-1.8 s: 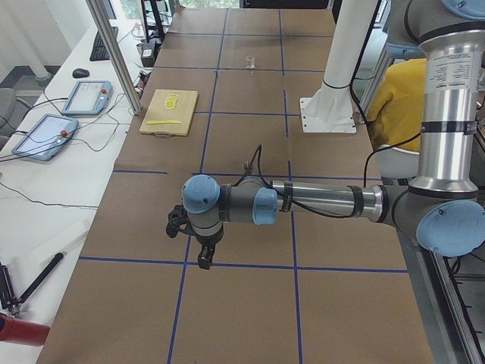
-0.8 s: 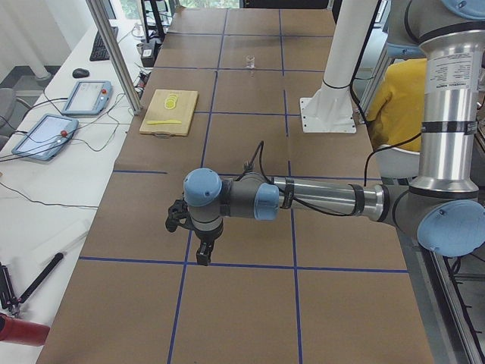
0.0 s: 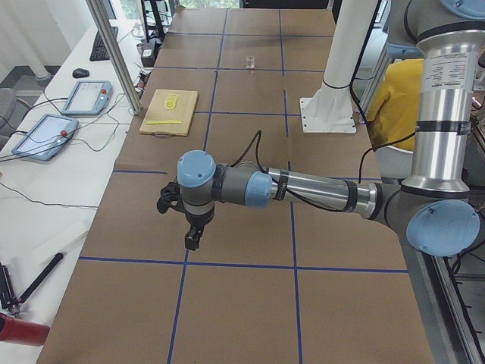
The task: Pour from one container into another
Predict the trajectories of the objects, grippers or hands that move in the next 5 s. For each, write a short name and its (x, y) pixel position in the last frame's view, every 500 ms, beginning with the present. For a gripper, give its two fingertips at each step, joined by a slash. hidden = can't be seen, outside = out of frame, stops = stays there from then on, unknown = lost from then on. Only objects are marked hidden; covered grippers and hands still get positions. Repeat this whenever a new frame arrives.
robot's left gripper: (197, 248)/(208, 223) (183, 220)/(195, 198) (196, 176)/(205, 157) (206, 154)/(214, 138) (221, 163)/(224, 146) (232, 161)/(235, 143) (241, 163)/(243, 146) (248, 169)/(250, 153) (251, 174)/(253, 158) (252, 179)/(254, 163) (251, 184)/(252, 167)

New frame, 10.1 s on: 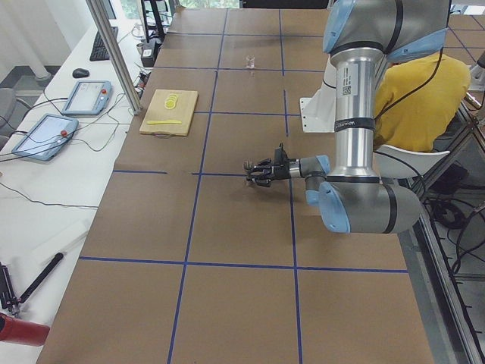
steel jigger: (249, 173) (249, 173) (248, 173) (246, 172) (246, 170) (247, 156) (248, 140) (250, 125) (251, 115) (252, 107) (253, 100)
robot's left gripper: (247, 179)/(248, 172) (246, 179)/(247, 173) (246, 177)/(246, 174) (245, 176)/(245, 172) (244, 173)/(245, 169) (243, 165)/(244, 161) (244, 152)/(245, 148) (246, 129)/(248, 127) (248, 114)/(251, 111) (250, 109)/(253, 107) (250, 100)/(253, 99)
robot's right gripper: (243, 9)/(240, 4) (243, 9)/(240, 3) (244, 9)/(240, 4) (244, 10)/(240, 4) (244, 10)/(240, 4) (243, 9)/(240, 4) (243, 10)/(239, 4) (242, 9)/(238, 3) (239, 10)/(234, 3) (238, 15)/(232, 10) (237, 26)/(234, 22)

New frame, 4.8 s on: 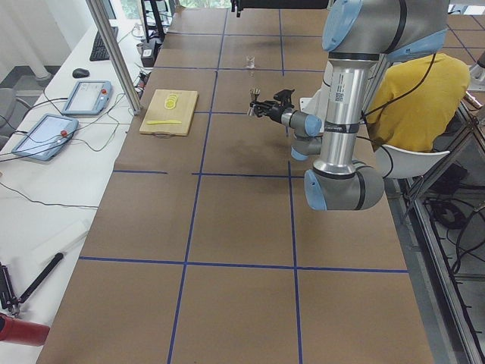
steel jigger: (253, 102) (253, 97) (251, 94) stops
robot's right gripper: (237, 22)/(232, 17) (240, 39)/(239, 34) (247, 53)/(246, 47) (252, 59)/(251, 51) (251, 61)/(252, 52) (251, 63)/(252, 54) (250, 68)/(251, 59) stops

